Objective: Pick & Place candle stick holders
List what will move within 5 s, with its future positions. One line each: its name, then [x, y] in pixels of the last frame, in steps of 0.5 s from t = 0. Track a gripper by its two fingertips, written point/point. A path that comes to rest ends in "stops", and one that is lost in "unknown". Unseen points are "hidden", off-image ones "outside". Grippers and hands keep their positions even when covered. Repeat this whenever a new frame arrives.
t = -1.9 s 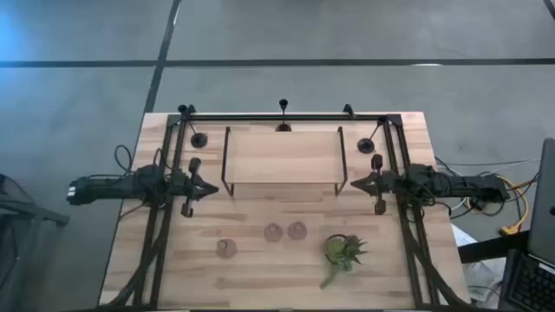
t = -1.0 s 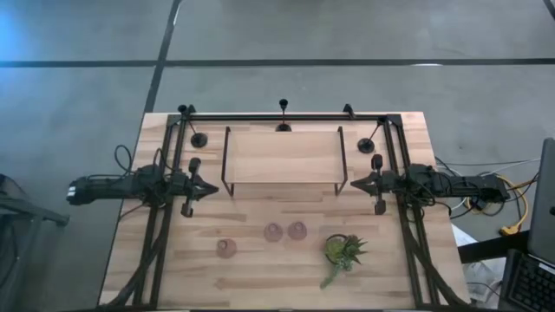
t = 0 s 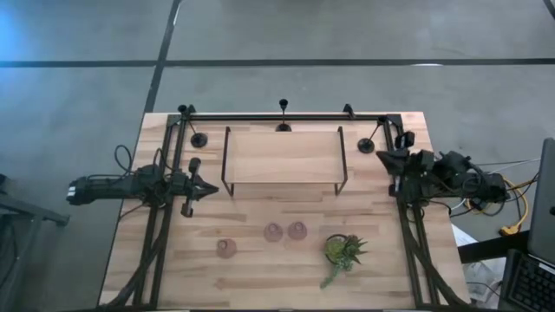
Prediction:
robot's right gripper: [376, 152]/[376, 151] [356, 146]/[356, 146] [349, 139]/[349, 139] [368, 136]/[368, 136] [371, 145]/[371, 145] [373, 148]/[377, 146] [370, 142]/[381, 139] [371, 135]/[383, 133] [368, 129]/[379, 127] [371, 127]/[375, 127] [367, 120]/[367, 120]

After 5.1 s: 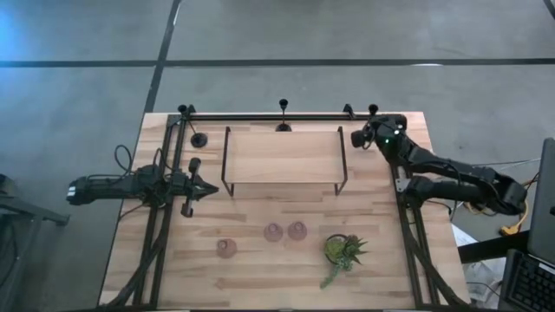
black candlestick holder: [364, 126] [353, 125] [342, 124] [331, 123] stops
robot's left gripper: [219, 190]/[219, 191] [219, 190]/[219, 191] [219, 190]/[219, 191] [219, 190]/[219, 191] [219, 190]/[219, 191] [219, 190]/[219, 191] [219, 190]/[219, 191] [219, 190]/[219, 191] [220, 190]/[219, 191] [220, 190]/[220, 191] [218, 172]/[218, 173]
robot's right gripper: [368, 115]/[368, 115] [360, 94]/[361, 94] [332, 112]/[332, 112] [326, 117]/[326, 117] [323, 120]/[323, 120] [325, 120]/[325, 120] [324, 123]/[326, 119] [329, 125]/[334, 116] [348, 128]/[353, 119] [362, 140]/[366, 133] [360, 145]/[364, 139]

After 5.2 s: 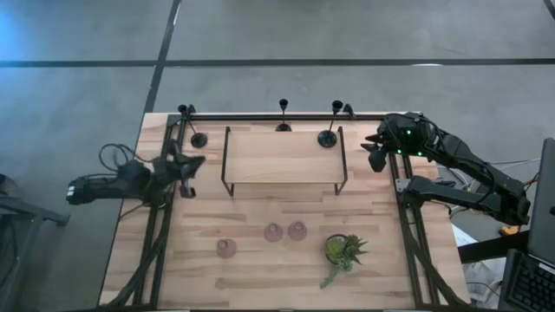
robot's left gripper: [207, 156]/[208, 157] [229, 135]/[229, 136] [258, 105]/[258, 106] [268, 102]/[268, 102] [273, 108]/[275, 113] [274, 112]/[276, 117] [283, 112]/[285, 117] [285, 111]/[286, 116] [278, 118]/[280, 123] [281, 105]/[283, 110] [284, 108]/[286, 113]

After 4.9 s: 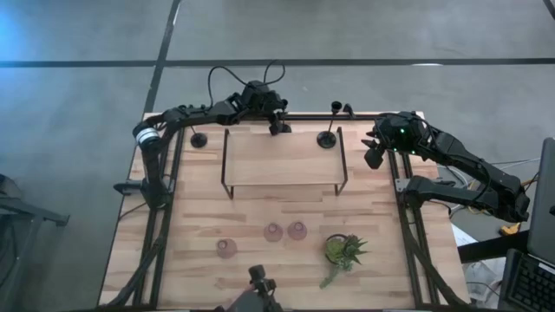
black candlestick holder: [284, 118] [282, 107] [280, 96] [255, 89] [238, 117] [238, 130] stops
robot's left gripper: [284, 107]/[286, 112] [286, 110]/[286, 110] [283, 88]/[283, 88] [256, 80]/[256, 80] [237, 106]/[237, 106] [237, 119]/[237, 119] [242, 117]/[242, 117] [242, 116]/[242, 116] [240, 117]/[240, 117] [240, 117]/[241, 120] [239, 115]/[241, 122]

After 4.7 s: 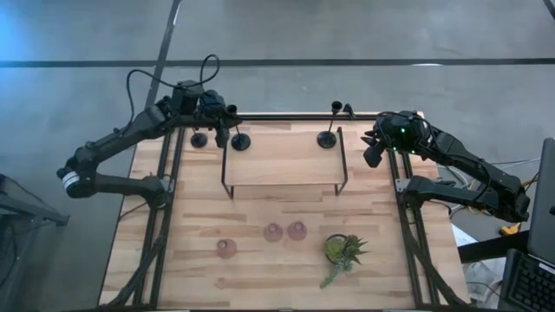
robot's left gripper: [239, 117]/[241, 120] [237, 115]/[241, 125] [219, 122]/[223, 133] [186, 117]/[196, 126] [177, 125]/[188, 130] [186, 135]/[197, 138] [186, 126]/[198, 128] [185, 121]/[197, 122] [188, 118]/[193, 119] [196, 121]/[196, 121] [183, 114]/[183, 114]

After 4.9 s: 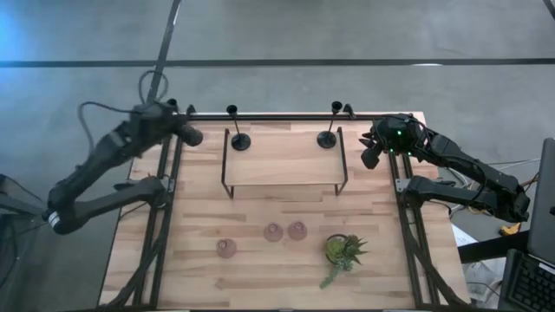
black candlestick holder: [186, 124] [188, 142] [201, 152] [230, 147] [258, 143] [277, 139] [283, 136] [287, 133] stops
robot's left gripper: [184, 115]/[185, 115] [183, 126]/[183, 126] [206, 139]/[206, 139] [239, 157]/[239, 157] [268, 151]/[268, 151] [288, 130]/[288, 130] [287, 125]/[287, 125] stops

